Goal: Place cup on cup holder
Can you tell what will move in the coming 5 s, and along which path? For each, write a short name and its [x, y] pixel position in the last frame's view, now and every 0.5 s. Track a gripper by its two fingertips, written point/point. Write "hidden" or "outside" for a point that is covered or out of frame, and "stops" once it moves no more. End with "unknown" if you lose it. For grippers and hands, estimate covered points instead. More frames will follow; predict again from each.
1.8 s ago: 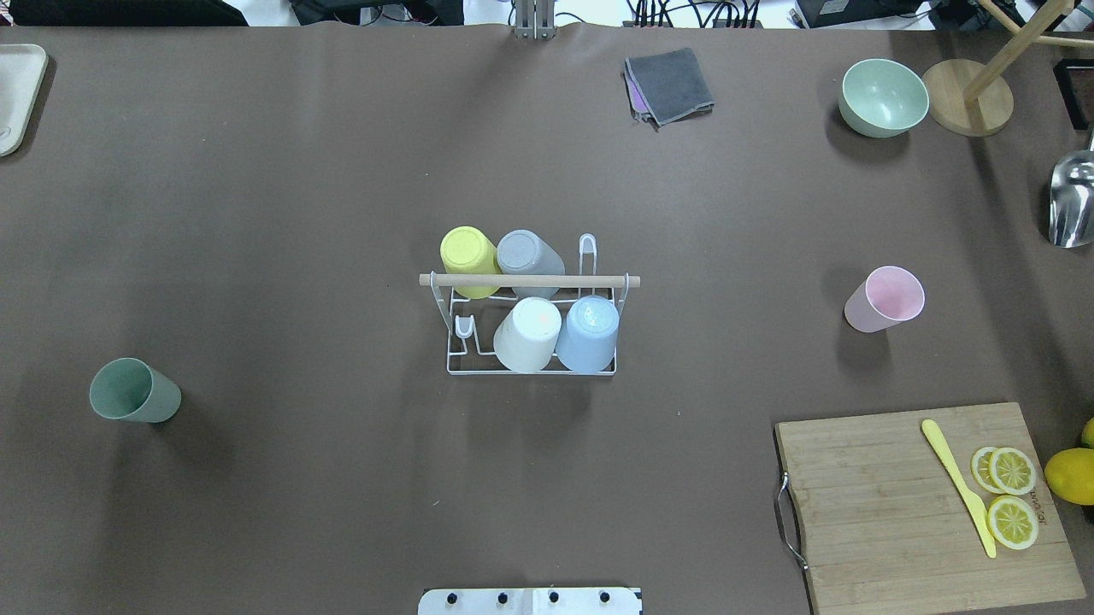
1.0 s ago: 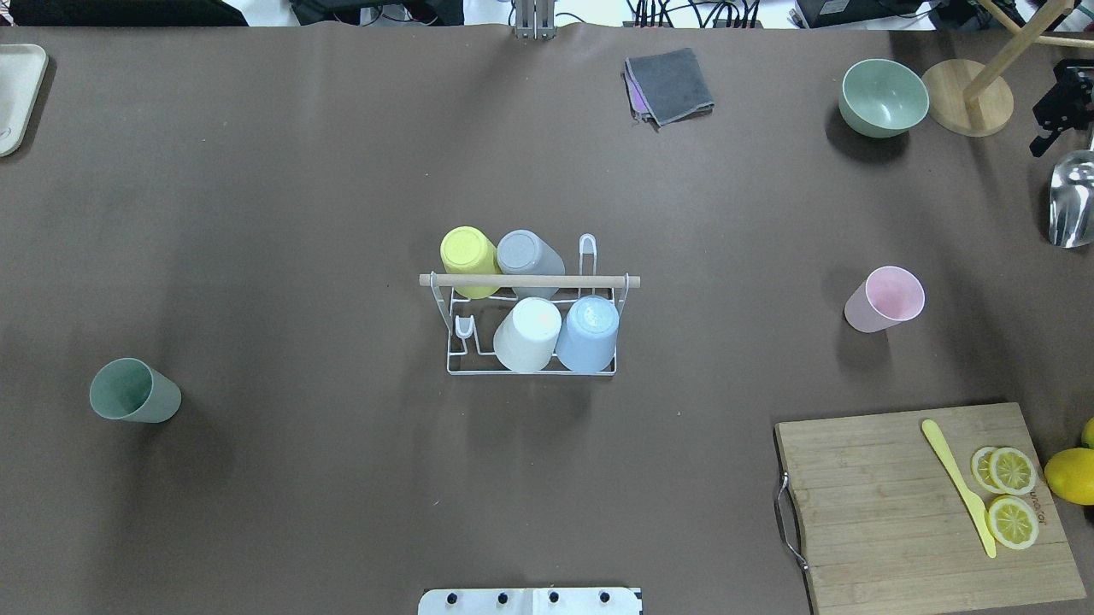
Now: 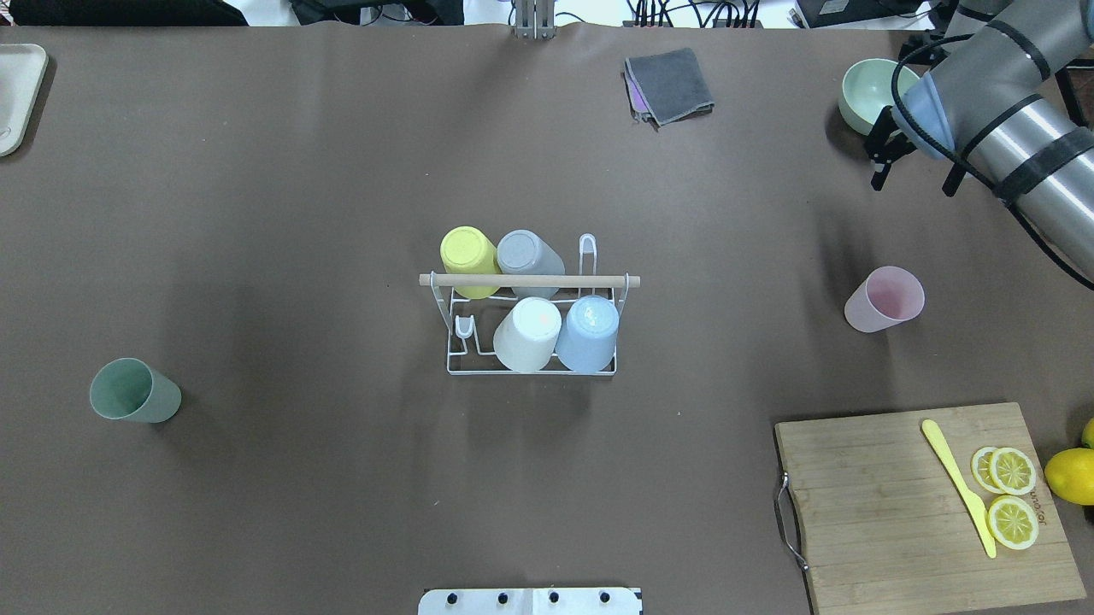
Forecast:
pink cup: [884, 299] [884, 299] [884, 299] [884, 299] [884, 299] [884, 299] [884, 299] [883, 299] [882, 301] [877, 301] [881, 271]
robot's left gripper: outside outside outside outside/[66, 124] [34, 171]/[109, 173] [64, 233]/[137, 235] [85, 284]/[156, 287] [101, 315]/[170, 318] [106, 349]/[174, 354] [105, 372]/[173, 378] [104, 393]/[172, 399]
robot's right gripper: [873, 191]/[939, 196] [854, 231]/[913, 232] [843, 244]/[903, 245] [842, 249]/[903, 253] [841, 263]/[900, 265] [835, 280]/[895, 281] [834, 293]/[894, 295] [836, 299]/[896, 302] [840, 305]/[892, 309] [841, 308]/[885, 312] [844, 281]/[888, 286]

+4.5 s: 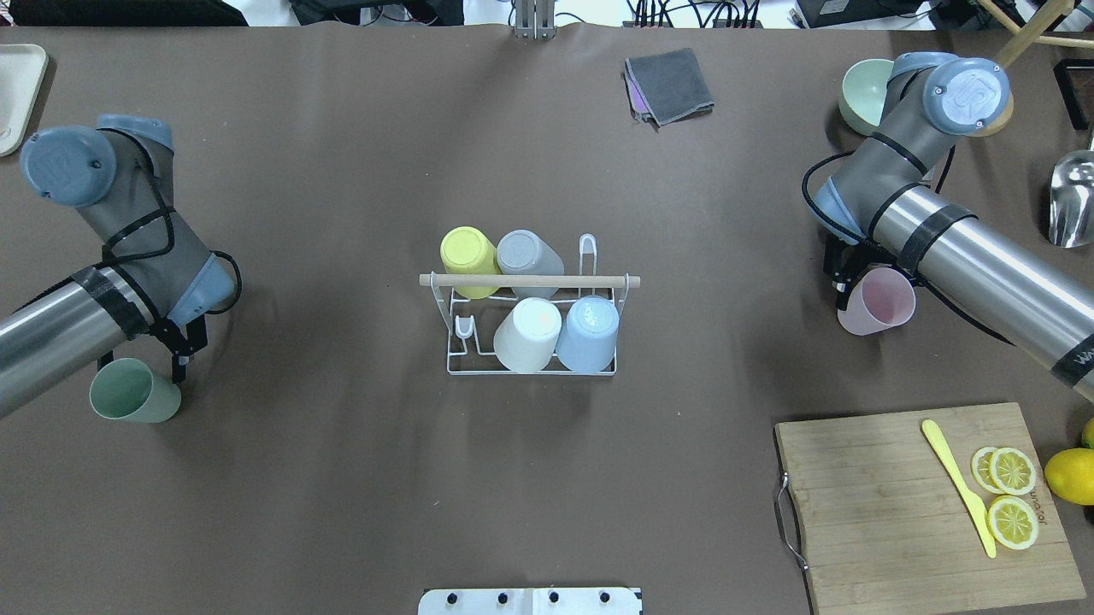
green cup: [135, 391] [135, 391] [138, 393] [137, 378] [111, 295] [94, 183] [106, 93] [143, 3] [189, 10] [287, 96] [407, 219]
pink cup: [877, 301] [882, 270] [864, 220] [839, 179] [806, 145] [798, 120] [782, 107] [734, 98] [662, 101] [617, 145] [593, 172]
robot's left gripper: [105, 373]/[173, 379] [104, 394]/[172, 399] [123, 411]/[172, 415] [127, 396]/[177, 397] [108, 313]/[158, 308] [89, 195]/[136, 186] [117, 89]/[160, 76] outside outside [302, 63]/[315, 88] [429, 207]/[457, 240]
robot's right gripper: [841, 308]/[885, 312] [844, 280]/[888, 285] [838, 215]/[872, 222] [803, 172]/[823, 181] [781, 133]/[786, 144] [788, 118]/[772, 112] [779, 104]/[758, 77] [730, 115]/[710, 76] [664, 117]/[646, 70] [608, 180]/[590, 131] [587, 210]/[568, 161]

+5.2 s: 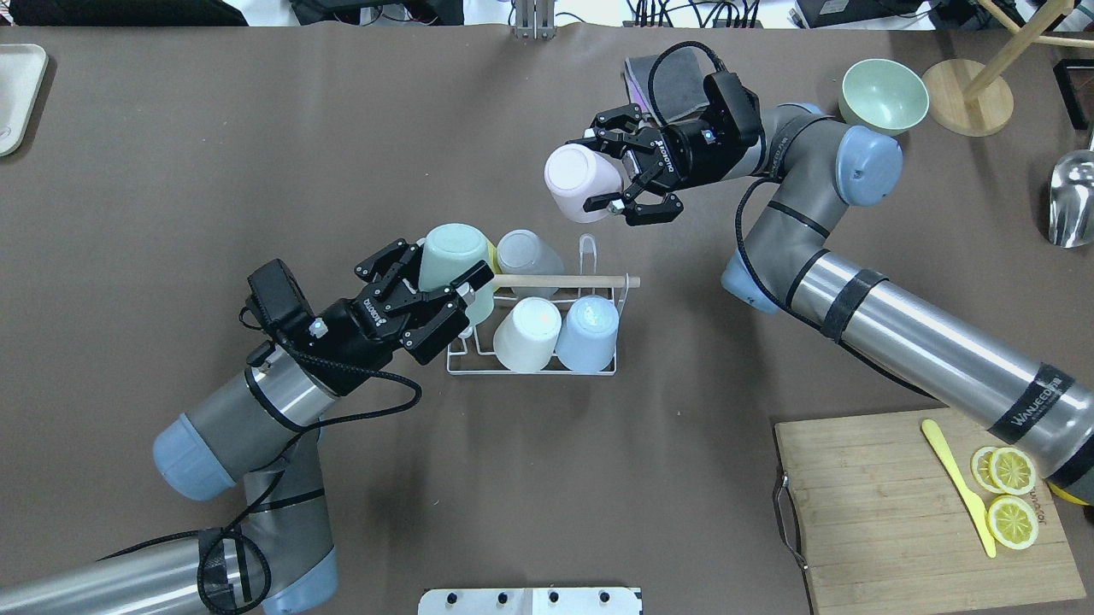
green cup: [458, 272] [461, 283] [457, 290] [463, 323] [468, 331] stops
pink cup: [583, 183] [579, 197] [580, 223] [586, 255] stops
robot's left gripper: [453, 232]/[483, 266] [458, 247]/[489, 278] [454, 252]/[485, 283] [449, 249]/[482, 280] [429, 232]/[476, 274] [361, 83]/[426, 120] outside outside outside outside outside
robot's right gripper: [584, 206]/[564, 156] [579, 221]/[560, 172] [579, 242]/[561, 194] [588, 242]/[566, 183] [597, 222]/[572, 154] [619, 183]/[589, 124] [663, 155]/[625, 147] [718, 66]/[688, 116] [746, 91]/[747, 150] [749, 175]/[777, 221] [802, 281]/[846, 307]

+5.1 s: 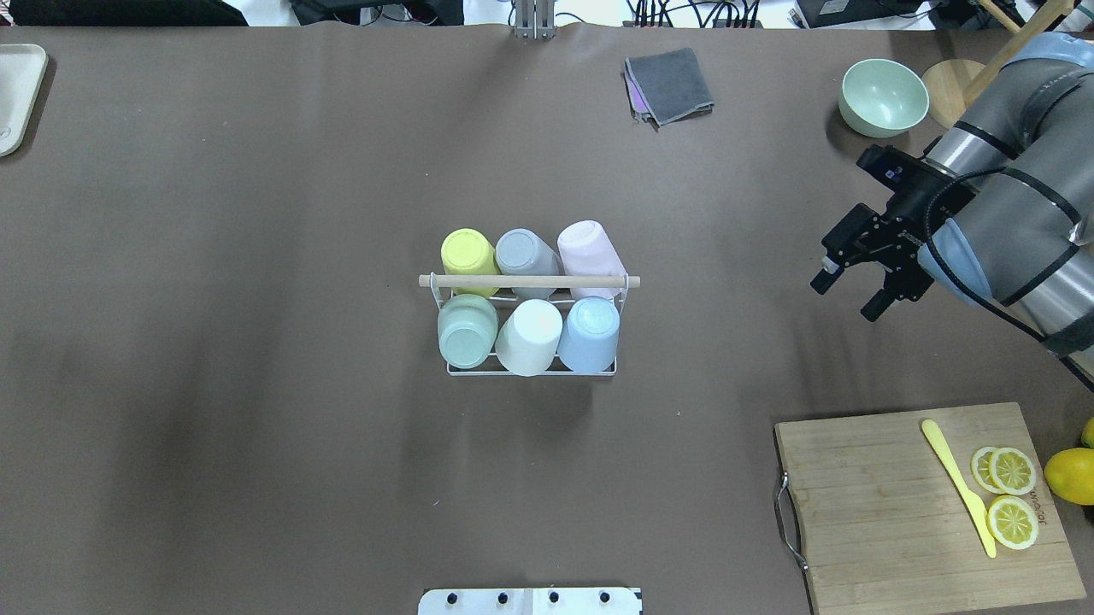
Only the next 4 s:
robot's right gripper: [814, 292]/[860, 316] [913, 316]/[969, 321] [1019, 313]/[1075, 315] outside outside outside stops

